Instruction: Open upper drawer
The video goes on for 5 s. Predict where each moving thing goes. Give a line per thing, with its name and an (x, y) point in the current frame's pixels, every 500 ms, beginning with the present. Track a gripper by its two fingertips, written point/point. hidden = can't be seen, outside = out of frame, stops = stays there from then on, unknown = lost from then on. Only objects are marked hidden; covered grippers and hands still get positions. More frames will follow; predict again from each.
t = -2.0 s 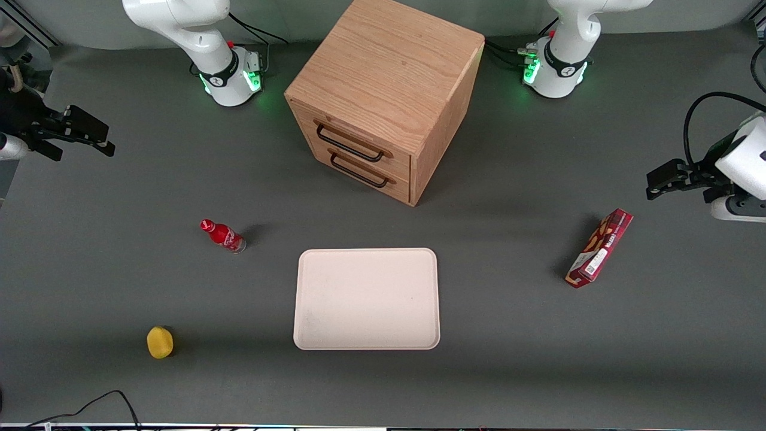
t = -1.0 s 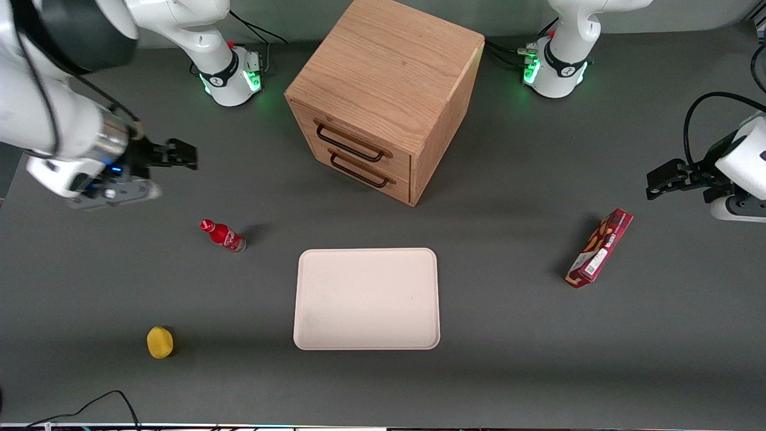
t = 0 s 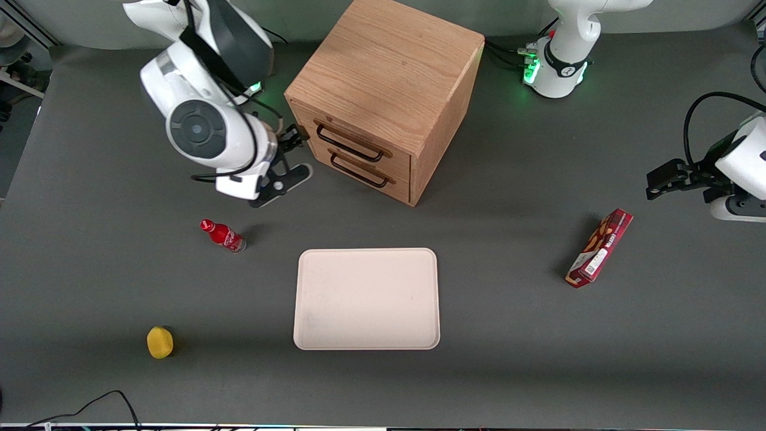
wooden upper drawer with black handle: (381, 90) (381, 90) (381, 90) (381, 90) (381, 90) (381, 90) (381, 90) (381, 90) (381, 90) (376, 98) (371, 107)
gripper: (267, 165)/(301, 143) (302, 170)/(333, 146) (319, 170)/(348, 144) (324, 167)/(351, 140) (320, 173)/(345, 145) (323, 173)/(347, 144) (327, 175)/(350, 145) (331, 177)/(353, 148) (332, 180)/(354, 151) (329, 186)/(351, 157) (320, 200)/(344, 171)

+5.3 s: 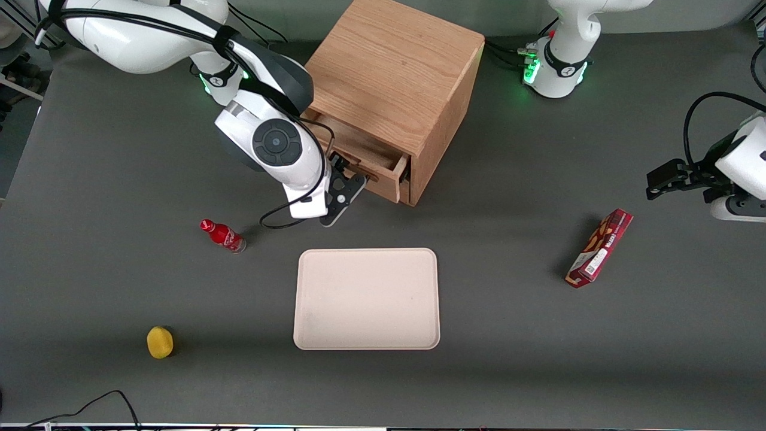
wooden upper drawer with black handle: (369, 111) (363, 123) (358, 132) (353, 141) (346, 152) (336, 166) (332, 172) stops
gripper: (317, 205)/(341, 177) (308, 218)/(333, 190) (302, 228)/(328, 200) (296, 238)/(322, 210) (287, 250)/(314, 223) (276, 264)/(304, 237) (268, 275)/(297, 248) (265, 276)/(294, 249) (258, 269)/(287, 242) (265, 254)/(295, 226) (241, 237)/(275, 209)

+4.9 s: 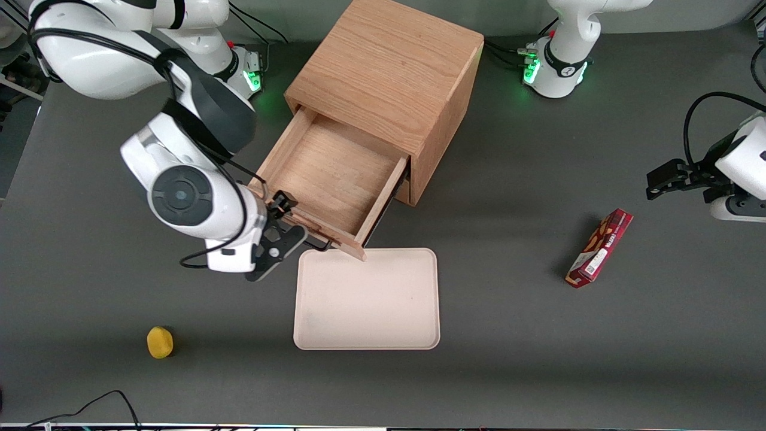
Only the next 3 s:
gripper: (255, 242)/(287, 214) (191, 218)/(234, 195) (111, 188)/(161, 175) (92, 167)/(142, 165) (85, 154)/(135, 158) (55, 146)/(102, 144) (77, 166)/(120, 163)

